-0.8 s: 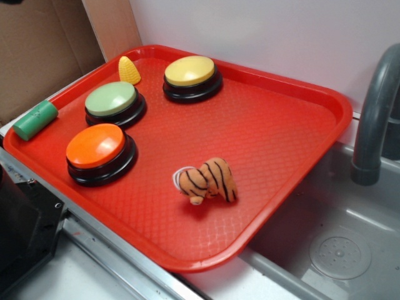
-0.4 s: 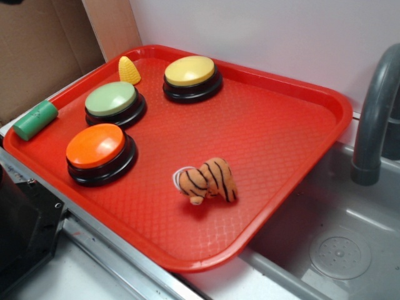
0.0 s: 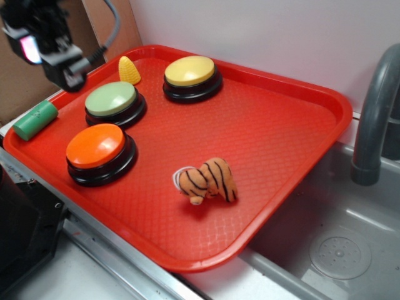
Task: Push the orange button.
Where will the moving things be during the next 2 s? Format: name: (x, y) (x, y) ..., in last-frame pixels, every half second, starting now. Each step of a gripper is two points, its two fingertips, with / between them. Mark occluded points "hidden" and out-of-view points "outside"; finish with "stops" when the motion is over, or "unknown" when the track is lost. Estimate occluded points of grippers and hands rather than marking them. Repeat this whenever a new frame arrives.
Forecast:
robot's right gripper: (40, 62)/(70, 84) (82, 103)/(107, 131) (83, 132)/(107, 154) (70, 114)/(100, 138) (52, 91)/(85, 112)

